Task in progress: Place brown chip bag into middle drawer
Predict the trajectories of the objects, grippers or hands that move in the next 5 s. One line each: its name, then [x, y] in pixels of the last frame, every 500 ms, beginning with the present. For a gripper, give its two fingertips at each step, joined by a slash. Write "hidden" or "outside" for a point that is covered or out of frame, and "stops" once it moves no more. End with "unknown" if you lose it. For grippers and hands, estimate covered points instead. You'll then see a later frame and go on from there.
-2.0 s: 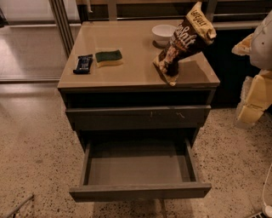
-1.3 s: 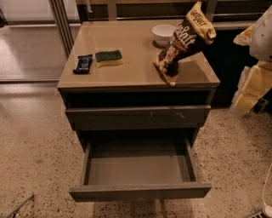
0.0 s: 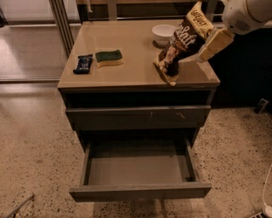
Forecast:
brown chip bag: [184, 44] [184, 44] [184, 44] [184, 44] [184, 44] [183, 44] [181, 45] [179, 47] [177, 51] [177, 55] [178, 59]
robot gripper with yellow fingers: [198, 60]/[212, 0] [188, 57]/[200, 4] [184, 57]/[196, 8] [184, 57]/[195, 10] [183, 56]/[193, 14] [182, 54]/[190, 20] [183, 50]/[188, 28] [185, 46]/[187, 37] [184, 48]/[186, 38] [187, 52]/[189, 40] [189, 55]/[191, 42]

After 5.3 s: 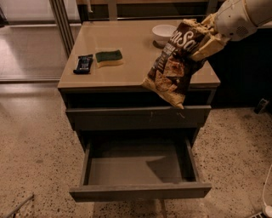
brown chip bag: [178, 62] [182, 82] [189, 106] [191, 129] [191, 141] [191, 146] [187, 150] [176, 145] [164, 141] [158, 143] [153, 147]
robot gripper with yellow fingers: [191, 58]/[193, 44] [195, 77]/[196, 62] [200, 103]/[201, 88] [200, 128]/[199, 115] [199, 141]/[198, 128] [198, 146]/[197, 134] [193, 151]/[192, 140] [183, 149]/[182, 139] [171, 144]/[172, 135] [165, 146]/[165, 138] [159, 149]/[160, 141]

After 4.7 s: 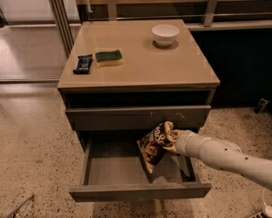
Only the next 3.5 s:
brown chip bag: [156, 144] [152, 148] [149, 150] [148, 152] [149, 154] [149, 154] [150, 152] [151, 151]
robot gripper with yellow fingers: [163, 147]/[163, 139] [158, 150]/[158, 142] [154, 151]/[155, 143] [153, 152]/[154, 145] [154, 155]/[155, 146] [154, 154]/[155, 145] [155, 153]/[156, 142] [155, 153]/[158, 137]

